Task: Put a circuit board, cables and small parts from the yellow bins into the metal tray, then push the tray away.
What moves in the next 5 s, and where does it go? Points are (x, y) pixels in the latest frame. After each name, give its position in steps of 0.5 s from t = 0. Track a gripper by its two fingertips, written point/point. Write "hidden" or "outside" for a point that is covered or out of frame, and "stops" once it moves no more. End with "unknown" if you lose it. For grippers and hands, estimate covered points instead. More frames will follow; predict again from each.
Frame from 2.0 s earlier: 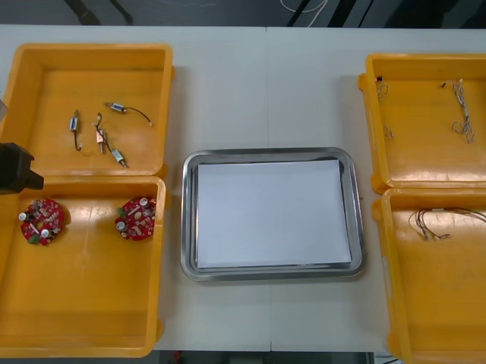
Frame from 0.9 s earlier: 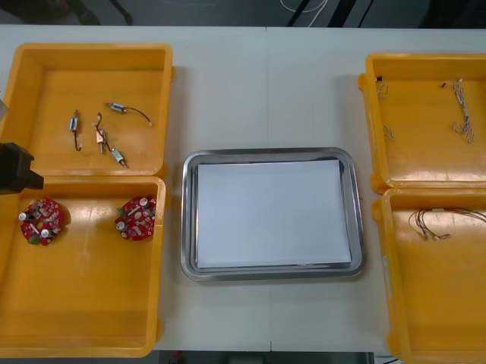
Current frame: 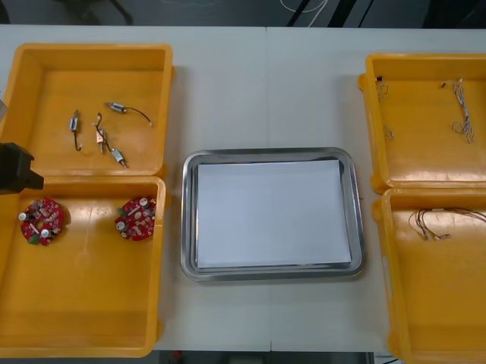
robot's left gripper: (39, 186)/(10, 189) (39, 186)/(10, 189) (39, 186)/(10, 189) (39, 186)/(10, 189) (39, 186)/(10, 189) (49, 195)/(20, 198) (51, 212)/(26, 208) (59, 218)/(35, 213) (63, 227)/(41, 223) (67, 232)/(45, 227) (62, 236)/(40, 231)
robot's right gripper: outside outside outside outside outside outside outside outside outside outside (484, 272)/outside

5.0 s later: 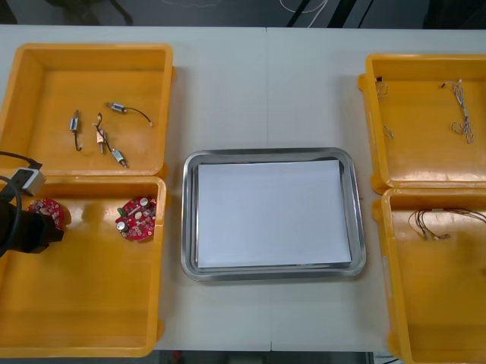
round red circuit board: (42, 221) (42, 223) (44, 225) (46, 227) (63, 226) (70, 241) (77, 254) (79, 258) stops
multicoloured cable harness: hidden hidden hidden hidden hidden (461, 207) (420, 208) (398, 208) (395, 207) (394, 207) (391, 209)
robot's left gripper: (62, 236)/(40, 231) (64, 238)/(43, 234) (57, 237)/(51, 236) (59, 240)/(53, 238) (71, 242)/(65, 240) (82, 260)/(76, 258) (89, 270)/(83, 267) (91, 272)/(82, 269) (95, 274)/(74, 265) (77, 267)/(54, 259) (53, 266)/(34, 250)
robot's right gripper: (484, 272)/outside outside outside outside outside (474, 225)/(474, 224) (426, 216)/(427, 216) (400, 213)/(400, 212) stops

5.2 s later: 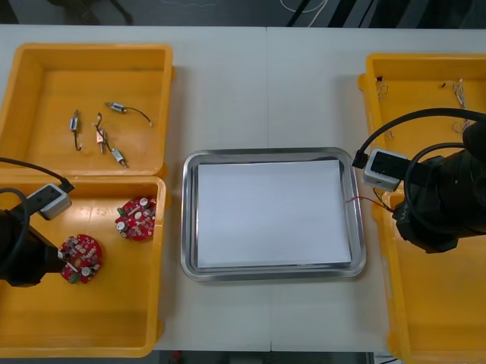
round red circuit board: (80, 259) (80, 259) (80, 259) (80, 259) (80, 259) (81, 259) (81, 259) (85, 258) (79, 256) (62, 242) (82, 214)
robot's left gripper: (61, 266)/(43, 250) (71, 269)/(55, 252) (83, 271)/(69, 251) (75, 282)/(61, 263) (81, 287)/(66, 270) (85, 291)/(71, 274) (87, 293)/(73, 276) (81, 281)/(79, 279) (69, 282)/(68, 280) (54, 268)/(51, 266) (76, 237)/(73, 235)
robot's right gripper: (396, 214)/(396, 214) (398, 216)/(398, 215) (401, 217)/(401, 217) stops

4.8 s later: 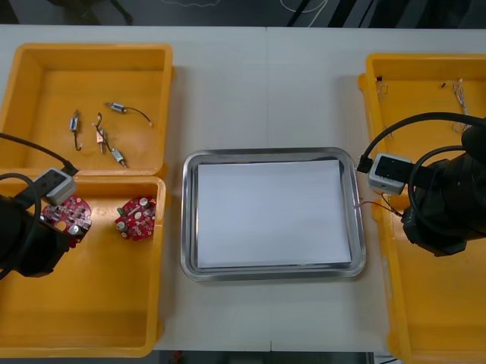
round red circuit board: (65, 222) (108, 202) (166, 201) (201, 208) (222, 221) (224, 230) stops
multicoloured cable harness: (398, 215) (398, 215) (398, 215) (398, 215) (398, 215) (398, 215) (396, 215) (384, 216) (372, 217) (357, 219) (327, 227)
robot's left gripper: (59, 248)/(57, 247) (107, 230)/(104, 229) (163, 233)/(160, 231) (211, 237)/(208, 236) (228, 247)/(225, 246) (229, 253)/(226, 252) (229, 254)/(226, 253) (242, 258)/(219, 248) (246, 247)/(222, 240) (224, 211)/(197, 208) (171, 166)/(143, 170)
robot's right gripper: (405, 219)/(405, 218) (405, 219)/(405, 218) (405, 219)/(405, 218) (405, 219)/(405, 218) (405, 219)/(405, 218) (405, 219)/(405, 219) (405, 219)/(405, 219) (405, 219)/(406, 219) (403, 220)/(403, 220) (359, 219)/(359, 218) (315, 233)/(315, 233)

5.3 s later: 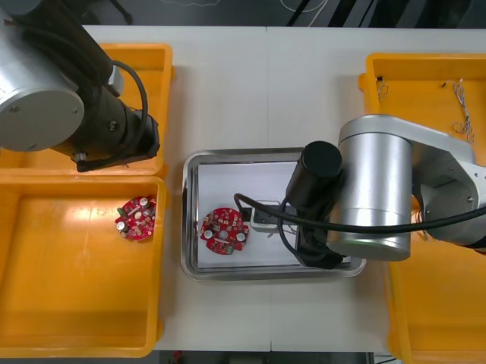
multicoloured cable harness: (308, 231) hidden hidden hidden hidden (297, 231) stops
robot's left gripper: (152, 152)/(124, 159) (119, 133)/(93, 144) (106, 130)/(83, 143) (106, 131)/(84, 145) (118, 137)/(96, 150) (114, 138)/(92, 150) (117, 136)/(97, 149) (129, 146)/(109, 158) (134, 153)/(113, 165) stops
robot's right gripper: (307, 236)/(307, 236) (303, 230)/(303, 230) (295, 243)/(296, 242) (285, 245)/(290, 221) (291, 241)/(299, 217) (324, 224)/(334, 200) (340, 167)/(357, 146) (415, 122)/(440, 108) (475, 113)/outside (478, 107)/outside (478, 109)/outside

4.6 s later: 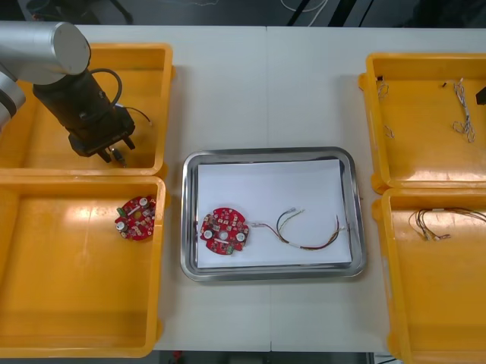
small metal solenoid with black wire: (114, 151) (114, 151) (114, 151) (117, 146) (119, 141) (117, 122) (152, 123) (199, 147) (216, 176) (217, 184) (219, 187)
robot's left gripper: (133, 150)/(113, 162) (132, 151)/(112, 162) (133, 152)/(114, 162) (127, 156)/(121, 159) (127, 143)/(121, 145) (121, 122)/(114, 123) (157, 122)/(150, 123) (208, 146)/(200, 146) (221, 175)/(214, 175) (223, 185)/(217, 185) (225, 189)/(217, 189)
robot's right gripper: (477, 103)/outside (479, 109)/outside (480, 95)/outside outside (483, 99)/outside (479, 99)/outside (461, 114)/(484, 112) (458, 115)/(482, 113) (454, 130)/(477, 129) (464, 133)/(464, 133) (459, 125)/(459, 125)

